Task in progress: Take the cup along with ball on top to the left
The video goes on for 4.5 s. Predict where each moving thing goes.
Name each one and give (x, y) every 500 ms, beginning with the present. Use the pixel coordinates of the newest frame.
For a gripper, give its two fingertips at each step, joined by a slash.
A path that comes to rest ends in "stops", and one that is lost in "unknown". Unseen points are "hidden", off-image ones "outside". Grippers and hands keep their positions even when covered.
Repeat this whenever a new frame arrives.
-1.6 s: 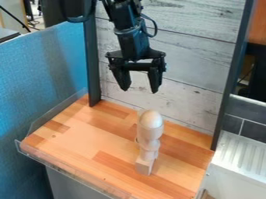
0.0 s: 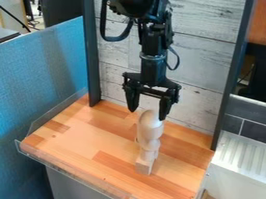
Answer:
wooden egg cup: (150, 135) (150, 135) (150, 135) (149, 135) (148, 134) (145, 131) (130, 117) (114, 102) (111, 109) (110, 118)
wooden ball: (150, 122) (150, 122) (150, 122) (149, 122) (149, 121) (145, 118) (130, 104) (114, 89) (110, 97) (109, 107)
black robot gripper: (132, 112)/(161, 120) (132, 114)/(161, 123) (131, 116)/(160, 125) (132, 120)/(160, 129) (134, 122)/(160, 130) (131, 119)/(157, 126) (116, 106)/(141, 110) (101, 92)/(126, 94) (98, 99)/(121, 101) (98, 110)/(120, 111)

